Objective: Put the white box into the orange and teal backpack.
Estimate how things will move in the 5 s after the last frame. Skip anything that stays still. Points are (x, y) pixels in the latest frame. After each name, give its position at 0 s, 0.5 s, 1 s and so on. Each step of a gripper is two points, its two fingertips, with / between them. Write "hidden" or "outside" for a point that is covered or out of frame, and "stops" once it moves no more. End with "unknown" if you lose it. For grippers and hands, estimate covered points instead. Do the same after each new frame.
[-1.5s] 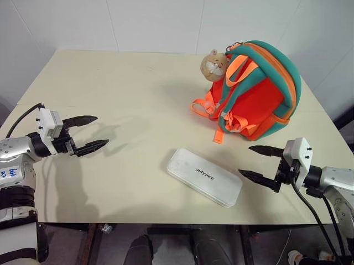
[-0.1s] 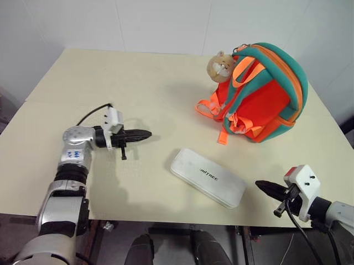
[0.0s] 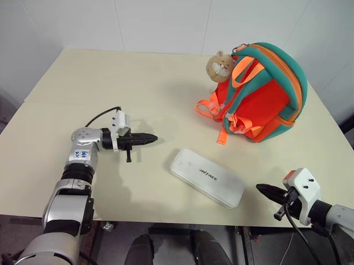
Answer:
white box: (208, 178) (205, 177) (203, 176) (196, 175) (187, 173) (183, 169) stops
left gripper: (158, 137)/(158, 139) (163, 145)/(162, 146) (168, 152)/(167, 154) (162, 162)/(161, 163) (151, 167)/(151, 169) (147, 164)/(147, 166) (144, 162)/(144, 163) (131, 146)/(136, 150) (129, 142)/(138, 147) (140, 163)/(145, 163) (149, 165)/(154, 162)
right gripper: (257, 185)/(256, 187) (249, 185)/(248, 187) (241, 186)/(241, 188) (233, 179)/(232, 181) (223, 171)/(223, 173) (219, 165)/(219, 167) (223, 164)/(223, 165) (237, 153)/(231, 163) (239, 148)/(227, 168) (230, 148)/(219, 169) (227, 147)/(218, 168)

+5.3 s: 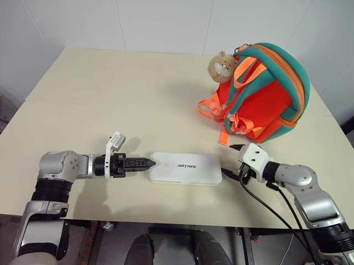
white box: (186, 168) (181, 166) (181, 166) (181, 166) (182, 165) (175, 149) (165, 135) (155, 131) (151, 129) (142, 124) (127, 116)
orange and teal backpack: (261, 93) (261, 93) (261, 93) (261, 93) (261, 93) (261, 93) (259, 92) (258, 91) (258, 90) (255, 92) (239, 104)
plush hamster zipper charm: (221, 68) (221, 68) (221, 68) (221, 68) (221, 68) (221, 68) (219, 67) (216, 66) (215, 66) (209, 74) (188, 98)
left gripper: (152, 166)/(156, 163) (165, 166)/(169, 163) (160, 165)/(163, 163) (154, 164)/(157, 163) (154, 162)/(156, 161) (145, 150)/(147, 149) (134, 141)/(136, 140) (126, 140)/(127, 138) (122, 139)/(124, 138) (114, 133)/(117, 132) (101, 125)/(103, 123)
right gripper: (229, 146)/(220, 167) (226, 146)/(216, 168) (225, 147)/(216, 168) (225, 147)/(216, 168) (226, 147)/(217, 168) (236, 138)/(221, 157) (239, 117)/(220, 133) (232, 93)/(212, 104) (228, 90)/(215, 96) (220, 96)/(214, 99) (206, 119)/(202, 123)

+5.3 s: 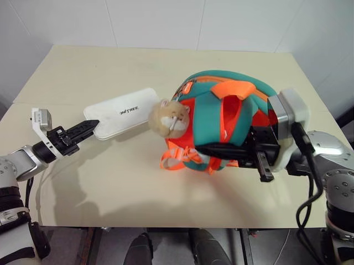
white box: (123, 114) (118, 105) (116, 98) (107, 96) (83, 82) (96, 101) (129, 120) (168, 127) hidden hidden hidden
orange and teal backpack: (221, 120) (216, 148) (216, 142) (213, 145) (212, 142) (213, 138) (214, 138) stops
plush hamster zipper charm: (169, 119) (165, 158) (166, 151) (165, 157) (164, 152) (163, 148) (158, 146) (157, 146) (159, 144) (161, 143) (157, 141)
left gripper: (98, 122)/(100, 120) (88, 114)/(90, 113) (75, 105)/(79, 109) (59, 97)/(65, 106) (28, 86)/(37, 97) (42, 103)/(50, 116) (81, 115)/(85, 128) (126, 115)/(126, 129) (169, 116)/(167, 129) (170, 107)/(170, 126) (141, 96)/(145, 120)
right gripper: (199, 144)/(195, 148) (212, 193)/(210, 199) (210, 178)/(208, 183) (202, 181)/(199, 186) (201, 176)/(198, 181) (201, 171)/(198, 175) (199, 171)/(196, 175) (197, 169)/(194, 174) (194, 167)/(192, 171) stops

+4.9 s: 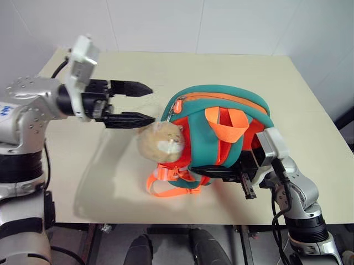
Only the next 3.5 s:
orange and teal backpack: (214, 135) (214, 134) (213, 132) (212, 131) (209, 130) (207, 131) (206, 131) (216, 133)
plush hamster zipper charm: (161, 142) (161, 137) (166, 132) (153, 126) (133, 126) (126, 143) (134, 155) (141, 141)
left gripper: (153, 91)/(155, 119) (151, 105)/(154, 126) (164, 116)/(166, 132) (154, 116)/(157, 128) (134, 116)/(136, 127) (128, 134)/(129, 143) (138, 148)/(138, 156) (145, 130)/(145, 149)
right gripper: (194, 165)/(191, 169) (193, 162)/(191, 167) (193, 160)/(190, 164) (195, 153)/(192, 157) (198, 147)/(195, 151) (199, 150)/(196, 154) (199, 152)/(195, 156) (198, 167)/(195, 173)

